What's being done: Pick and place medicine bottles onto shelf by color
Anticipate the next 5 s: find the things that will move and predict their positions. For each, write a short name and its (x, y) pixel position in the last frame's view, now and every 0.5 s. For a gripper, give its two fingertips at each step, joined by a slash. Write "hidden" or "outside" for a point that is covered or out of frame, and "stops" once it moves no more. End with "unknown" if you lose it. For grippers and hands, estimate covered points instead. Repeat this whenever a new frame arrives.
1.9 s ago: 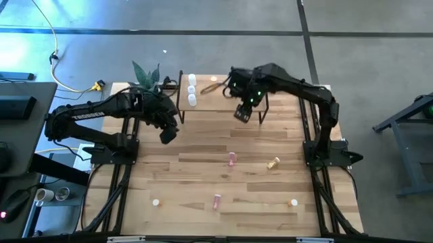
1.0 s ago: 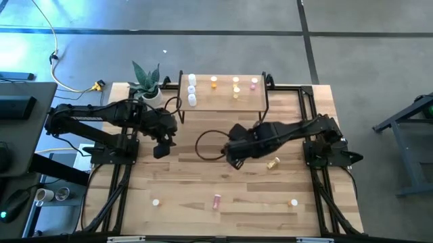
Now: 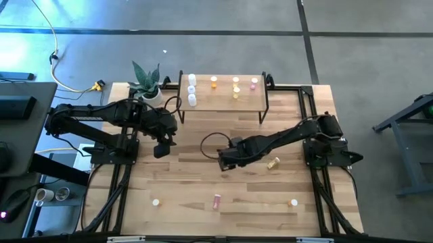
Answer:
pink bottle with white cap: hidden hidden hidden hidden (221, 145) (214, 139) (215, 132) (218, 126) stops
robot's left gripper: (175, 136)/(176, 145) (175, 136)/(176, 144) (175, 136)/(176, 144) (175, 136)/(176, 144) (177, 135)/(177, 144) (199, 134)/(197, 144) (211, 121)/(209, 131) (220, 123)/(218, 133) (220, 121)/(219, 131) stops
robot's right gripper: (231, 163)/(239, 160) (231, 161)/(239, 160) (228, 162)/(235, 161) (231, 163)/(233, 163) (221, 157)/(223, 156) (211, 146)/(212, 144) (216, 134)/(216, 130) stops

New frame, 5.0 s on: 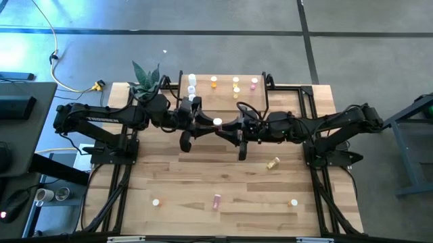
pink bottle with white cap: (218, 126) (219, 124) (212, 128) (209, 132) (206, 136) (208, 134) (210, 132) (210, 131) (210, 131) (212, 128) (215, 123)
robot's left gripper: (220, 124)/(219, 128) (220, 123)/(219, 127) (212, 127)/(213, 131) (208, 134)/(208, 138) (206, 135)/(207, 139) (208, 133)/(209, 137) (210, 130)/(211, 134) (210, 129)/(211, 133) (210, 129)/(211, 133) (210, 127)/(211, 136) (204, 122)/(206, 133)
robot's right gripper: (215, 133)/(216, 129) (221, 138)/(222, 130) (237, 119)/(240, 110) (233, 104)/(235, 94) (215, 131)/(215, 121) (209, 136)/(209, 126) (209, 136)/(208, 127) (209, 132)/(209, 126) (209, 132)/(209, 126) (209, 132)/(209, 126) (215, 123)/(216, 117)

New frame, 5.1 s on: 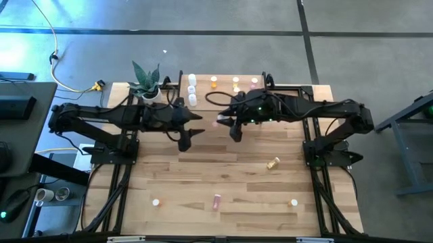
pink bottle with white cap: (218, 121) (232, 107) (246, 92) (257, 86) (263, 92) (256, 94) stops
robot's left gripper: (203, 119)/(205, 130) (196, 108)/(198, 119) (195, 99)/(199, 110) (193, 92)/(197, 101) (192, 90)/(197, 99) stops
robot's right gripper: (217, 120)/(219, 115) (234, 97)/(237, 92) (259, 77)/(263, 72) (251, 92)/(254, 87) (258, 98)/(260, 94) (250, 95)/(253, 91) stops

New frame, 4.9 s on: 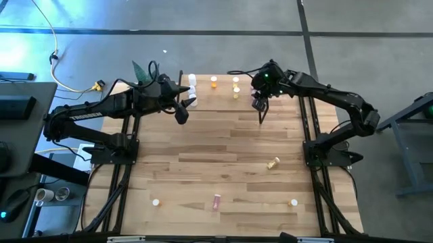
robot's left gripper: (190, 89)/(196, 98) (190, 89)/(196, 98) (190, 89)/(196, 98) (190, 89)/(196, 98) (188, 92)/(193, 101) (179, 98)/(183, 108) (177, 104)/(180, 114) (180, 109)/(181, 119) (188, 116)/(189, 126) (194, 125)/(196, 134) (197, 125)/(198, 135)
robot's right gripper: (252, 95)/(254, 91) (252, 96)/(255, 90) (252, 95)/(255, 88) (250, 94)/(253, 87) (248, 89)/(252, 83) (243, 116)/(248, 112) (249, 152)/(255, 149) (267, 177)/(272, 172) (286, 188)/(290, 180) (301, 200)/(304, 192) (303, 209)/(305, 200)

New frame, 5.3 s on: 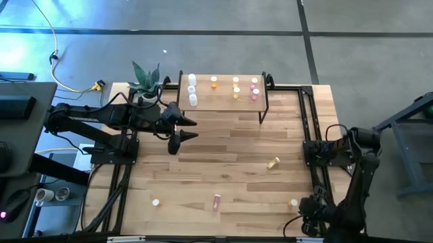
orange bottle with white cap: (292, 202) (292, 202) (292, 202) (292, 202) (292, 202) hidden (283, 206) (267, 197) (242, 182) (219, 163) (213, 150)
robot's left gripper: (197, 125)/(198, 135) (197, 125)/(199, 135) (197, 125)/(199, 135) (197, 125)/(199, 135) (197, 125)/(198, 135) (197, 124)/(199, 134) (197, 120)/(199, 129) (198, 125)/(198, 136) (196, 133)/(194, 145) (199, 145)/(194, 157) (202, 143)/(199, 156)
robot's right gripper: (299, 211)/(301, 203) (296, 211)/(300, 204) (295, 205)/(299, 199) (290, 205)/(294, 198) (288, 203)/(293, 197) (286, 203)/(290, 199) (282, 204)/(286, 200) (266, 197)/(269, 193) (234, 182)/(237, 179) (216, 163)/(218, 159) (211, 151)/(212, 145)

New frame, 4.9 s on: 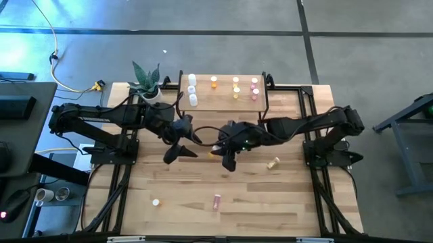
orange bottle with white cap: (214, 152) (210, 142) (211, 139) (210, 138) (211, 135) (211, 131) (209, 123) (207, 109) (206, 91) (213, 85) (224, 92)
robot's left gripper: (201, 144)/(197, 156) (207, 137)/(205, 149) (212, 135)/(210, 146) (212, 138)/(211, 144) (212, 138)/(212, 142) (213, 132)/(212, 136) (210, 126)/(209, 131) (209, 111)/(210, 115) (208, 90)/(209, 94) (216, 85)/(218, 90) (227, 95)/(228, 99)
robot's right gripper: (212, 152)/(212, 147) (209, 142)/(209, 136) (208, 140)/(209, 134) (208, 140)/(209, 134) (208, 138)/(210, 131) (208, 134)/(210, 126) (210, 134)/(213, 127) (219, 106)/(223, 99) (224, 72)/(228, 64) (228, 67)/(228, 58) (226, 87)/(225, 79)

